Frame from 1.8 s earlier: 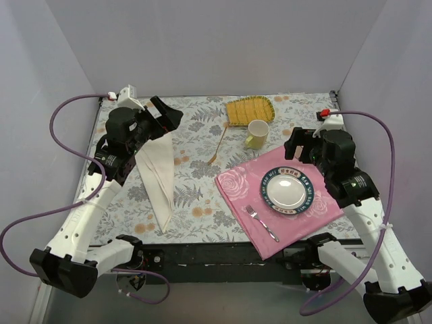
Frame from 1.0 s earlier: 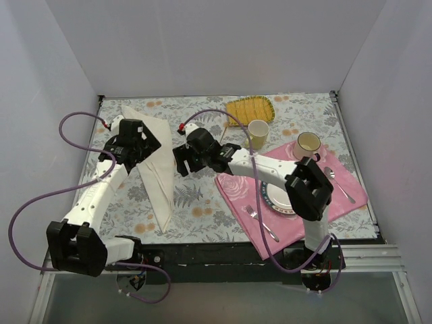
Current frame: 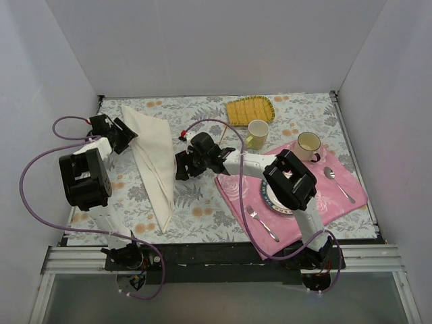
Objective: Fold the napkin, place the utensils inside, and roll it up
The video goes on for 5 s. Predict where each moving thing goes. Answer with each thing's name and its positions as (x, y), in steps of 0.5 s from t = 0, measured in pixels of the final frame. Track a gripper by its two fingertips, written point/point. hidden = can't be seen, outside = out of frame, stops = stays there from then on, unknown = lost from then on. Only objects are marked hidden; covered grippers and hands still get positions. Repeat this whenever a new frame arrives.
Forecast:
white cloth napkin: (154, 159) (154, 159) (154, 159) (157, 169) (159, 172) (161, 173) (161, 173) (161, 173) (161, 173) (160, 172) (163, 168)
robot's left gripper: (128, 145)/(137, 135) (135, 140)/(138, 137) (161, 141)/(162, 140) (176, 166)/(177, 165) (181, 164)/(192, 157) (183, 169)/(194, 166) (189, 175)/(199, 176) (191, 175)/(195, 175) (190, 165)/(192, 166) (189, 163)/(190, 163) (127, 140)/(128, 139)
robot's right gripper: (176, 178)/(186, 173) (177, 176)/(188, 171) (181, 168)/(196, 161) (188, 184)/(202, 179) (192, 174)/(205, 171) (200, 172)/(207, 171) (213, 176)/(222, 175) (212, 177)/(221, 177) (196, 175)/(206, 178) (190, 176)/(195, 178) (197, 136)/(197, 136)

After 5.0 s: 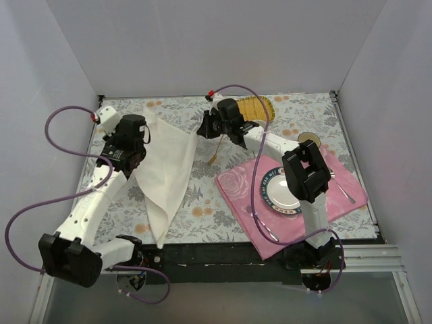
white cloth napkin: (163, 167) (168, 160) (163, 165) (164, 166) (163, 165) (159, 162) stops
robot's left gripper: (122, 139)/(124, 138) (93, 168)/(93, 167) (93, 191)/(101, 175) (123, 150)/(136, 137) (138, 137)/(139, 136) (122, 137)/(123, 136) (117, 134)/(118, 133) (113, 148)/(122, 134) (108, 199)/(118, 180) (104, 211)/(112, 195) (94, 220)/(98, 206)
robot's right gripper: (199, 132)/(199, 132) (208, 104)/(208, 104) (202, 104)/(202, 104) (206, 112)/(219, 110) (194, 160)/(202, 155) (198, 190)/(204, 185) (198, 192)/(204, 187) (194, 192)/(200, 187) (191, 193)/(197, 188) (192, 194)/(198, 189) (194, 195)/(200, 190)

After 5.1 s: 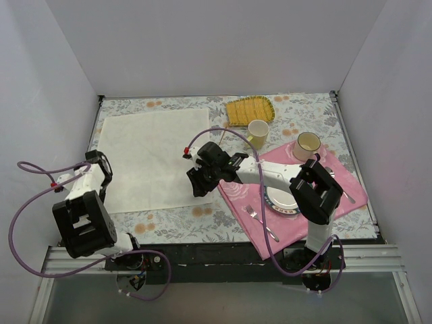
white cloth napkin: (157, 160) (157, 160) (157, 160) (157, 160) (156, 160) (156, 160) (161, 157) (169, 150) (172, 148) (174, 146) (175, 145)
robot's left gripper: (89, 219)/(93, 203) (98, 206)/(105, 189) (94, 213)/(95, 203) (89, 220)/(89, 208) (87, 213)/(87, 211) (90, 206)/(90, 205) (113, 161)/(114, 160) (148, 129)/(149, 128) (169, 118)/(170, 118) (183, 114)/(185, 113) (189, 108)/(191, 107)
robot's right gripper: (194, 195)/(200, 190) (194, 195)/(200, 189) (200, 192)/(203, 188) (203, 196)/(207, 193) (203, 192)/(206, 189) (203, 192)/(206, 189) (215, 177)/(218, 176) (229, 168)/(233, 167) (236, 164)/(240, 163) stops

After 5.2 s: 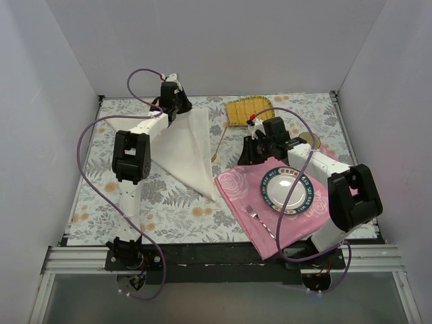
robot's left gripper: (191, 105)/(192, 104) (195, 105)/(196, 104) (198, 105)/(199, 105) (199, 108)/(201, 107) (200, 108)/(201, 107) (200, 107)/(201, 107) (203, 106)/(204, 106) (204, 108)/(206, 108) (204, 110)/(209, 109) (189, 102)/(199, 99) (151, 115)/(152, 114)
robot's right gripper: (238, 163)/(242, 162) (237, 163)/(241, 162) (218, 170)/(224, 168) (207, 182)/(212, 181) (208, 193)/(212, 191) (209, 196)/(209, 196) (209, 199)/(209, 199) (208, 199)/(208, 199) (208, 199)/(208, 199) (209, 196)/(215, 194) (206, 181)/(209, 179)

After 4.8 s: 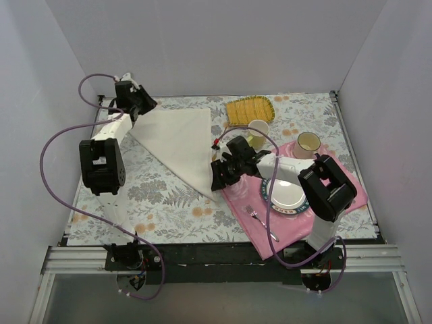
white cloth napkin: (176, 142) (176, 142) (175, 142) (165, 156) stops
robot's left gripper: (154, 105)/(158, 103) (152, 120)/(152, 119) (142, 126)/(143, 126) (128, 142)/(129, 141) (175, 123)/(184, 118) (195, 125)/(200, 125) (193, 120)/(198, 120) (193, 123)/(196, 123) stops
robot's right gripper: (212, 189)/(219, 186) (203, 189)/(205, 188) (205, 194)/(207, 193) (198, 213)/(200, 212) (211, 183)/(218, 180) (215, 186)/(221, 183) stops

